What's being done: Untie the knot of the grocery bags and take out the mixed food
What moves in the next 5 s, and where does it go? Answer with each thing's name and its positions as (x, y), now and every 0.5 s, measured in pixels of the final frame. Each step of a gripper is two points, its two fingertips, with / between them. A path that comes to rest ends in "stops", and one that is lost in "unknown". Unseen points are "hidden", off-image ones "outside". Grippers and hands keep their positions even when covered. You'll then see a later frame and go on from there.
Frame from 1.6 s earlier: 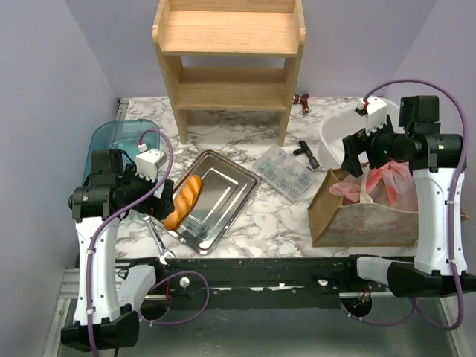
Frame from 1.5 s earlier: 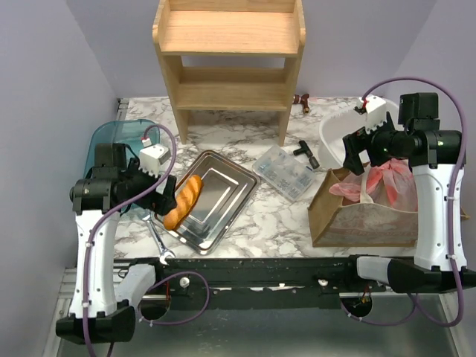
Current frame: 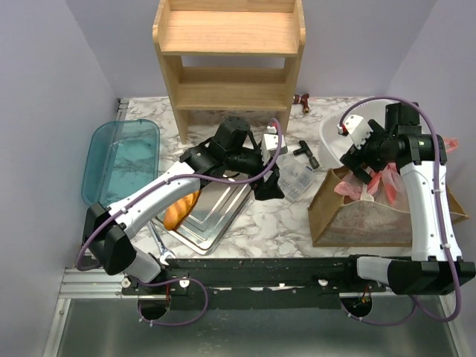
pink plastic grocery bag of produce: (383, 190) (376, 179) (368, 169) (364, 162) (364, 162) (364, 161) (364, 161) (364, 161) (363, 163) (364, 162) (366, 160)
brown burlap tote bag: (383, 208) (373, 197) (364, 185) (357, 177) stops
clear plastic parts box: (284, 173) (280, 168) (276, 163) (274, 160) stops
white plastic basket: (364, 138) (367, 131) (369, 125) (371, 121) stops
robot's left gripper: (279, 170)/(284, 195) (254, 161)/(262, 186) (240, 162)/(249, 187) (238, 164)/(247, 190) (238, 167)/(246, 192) (237, 168)/(245, 193) (236, 168)/(245, 193) (235, 168)/(244, 193) (233, 169)/(243, 194) (233, 170)/(242, 196) (303, 149)/(302, 183)
robot's right gripper: (355, 174)/(373, 150) (350, 167)/(350, 166) (343, 137)/(344, 136) (348, 140)/(371, 120) (369, 139)/(387, 126) (371, 141)/(383, 132) (370, 135)/(383, 125) (370, 132)/(374, 129) (382, 135)/(385, 132) (371, 191)/(387, 169) (362, 197)/(380, 171)

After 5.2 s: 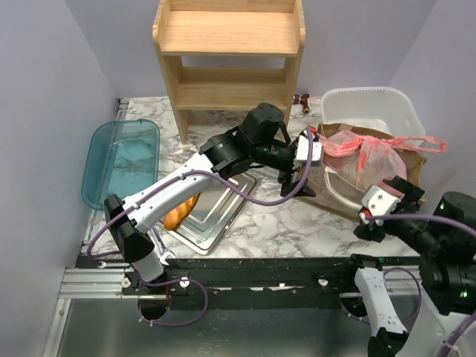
pink plastic grocery bag of produce: (366, 160) (366, 161) (366, 162) (366, 162) (374, 117) (332, 108) (252, 146) (288, 154) (321, 161) (321, 173) (320, 184)
brown burlap tote bag: (357, 177) (357, 177) (357, 177) (357, 177) (357, 177) (357, 177) (357, 177) (359, 179) (362, 181) (380, 180) (397, 180)
robot's left gripper: (321, 160)/(316, 194) (307, 213)/(301, 230) (265, 191)/(262, 222) (232, 186)/(236, 213) (222, 178)/(229, 204) (206, 174)/(218, 198) (191, 179)/(206, 201) (184, 183)/(201, 205) (185, 182)/(202, 204) (185, 183)/(201, 206) (191, 189)/(204, 213)
robot's right gripper: (359, 210)/(383, 179) (347, 192)/(369, 169) (355, 156)/(380, 141) (359, 158)/(371, 150) (383, 103)/(384, 103) (350, 91)/(351, 91) (259, 129)/(259, 129) (281, 173)/(281, 172) (336, 161)/(337, 160) (365, 171)/(365, 171) (327, 169)/(328, 169)

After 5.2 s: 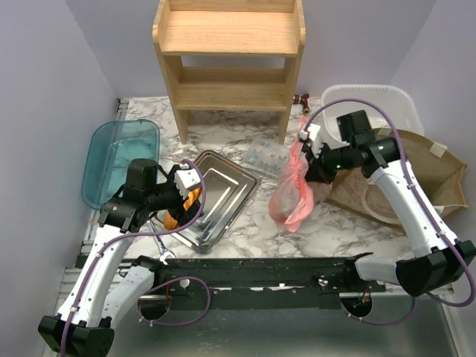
pink plastic grocery bag of produce: (297, 190) (276, 226) (279, 232) (282, 234) (277, 219) (265, 212) (261, 210) (260, 211) (259, 211) (260, 209) (261, 205)
robot's left gripper: (192, 189)/(204, 213) (201, 190)/(210, 216) (256, 201)/(260, 222) (266, 217)/(272, 233) (257, 206)/(257, 207) (251, 213)/(251, 214) (257, 218)/(256, 218) (255, 220)/(254, 221) (248, 215)/(248, 215) (243, 214)/(243, 214) (231, 208)/(230, 218)
robot's right gripper: (304, 178)/(305, 178) (282, 219)/(286, 202) (282, 209)/(288, 194) (291, 210)/(296, 202) (316, 194)/(316, 194) (302, 196)/(310, 179) (272, 205)/(273, 179) (260, 200)/(259, 188) (277, 196)/(277, 196) (293, 202)/(294, 201) (311, 205)/(312, 201)

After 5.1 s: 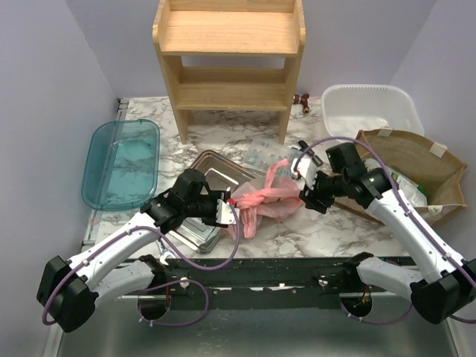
pink plastic grocery bag of produce: (262, 205) (256, 205) (260, 205) (257, 203) (263, 204) (266, 202) (266, 202) (262, 199) (260, 197) stops
robot's left gripper: (233, 202)/(232, 217) (253, 199)/(252, 211) (253, 189)/(254, 200) (236, 184)/(236, 185) (222, 196)/(222, 197) (235, 199)/(235, 201) (222, 210)/(222, 212) (208, 200)/(208, 227) (249, 152)/(257, 182) (269, 143)/(269, 144) (243, 138)/(244, 139)
robot's right gripper: (305, 207)/(310, 191) (281, 196)/(287, 178) (277, 190)/(277, 190) (287, 191)/(288, 191) (314, 191)/(316, 187) (282, 189)/(291, 167) (297, 167)/(297, 167) (291, 149)/(291, 149) (283, 165)/(283, 164) (295, 170)/(295, 170) (304, 159)/(305, 158)

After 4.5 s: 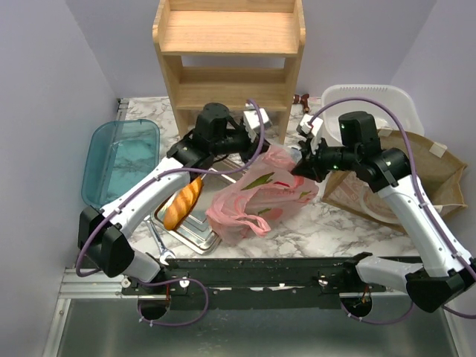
pink plastic grocery bag of produce: (262, 196) (262, 194) (262, 192) (263, 190) (268, 193) (269, 198) (269, 204) (269, 206) (269, 208) (270, 202) (269, 198)
robot's left gripper: (272, 147)/(272, 147) (247, 138)/(248, 138) (236, 179)/(232, 211) (241, 215)/(240, 216) (243, 183)/(243, 184) (246, 183)/(246, 184) (223, 169)/(223, 170) (216, 201)/(216, 202) (222, 248)/(221, 248) (224, 240)/(224, 240) (204, 208)/(203, 209)
robot's right gripper: (293, 170)/(293, 170) (304, 160)/(304, 159) (306, 161)/(306, 160) (300, 164)/(312, 151) (294, 170)/(305, 144) (266, 200)/(267, 172) (281, 182)/(281, 181) (284, 198)/(284, 196) (281, 188)/(287, 155) (283, 181)/(293, 157) (309, 148)/(309, 148)

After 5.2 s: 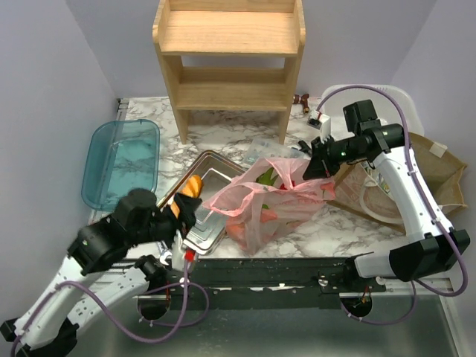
pink plastic grocery bag of produce: (268, 202) (271, 200) (277, 198) (275, 198) (273, 199) (273, 199) (273, 201) (273, 200) (272, 195) (273, 202) (274, 197)
robot's left gripper: (203, 202)/(194, 225) (266, 159)/(267, 172) (223, 243)/(222, 247) (244, 196)/(245, 217) (248, 167)/(262, 189) (267, 163)/(278, 178) (261, 158)/(261, 158) (265, 157)/(265, 158) (270, 149)/(270, 150) (268, 159)/(269, 160) (265, 161)/(265, 162)
robot's right gripper: (304, 176)/(304, 176) (299, 171)/(299, 171) (323, 160)/(323, 161) (331, 138)/(349, 130) (276, 164)/(293, 140) (310, 153)/(335, 133) (322, 181)/(323, 181) (310, 184)/(325, 173) (311, 150)/(330, 130) (316, 166)/(316, 166) (309, 156)/(324, 143)

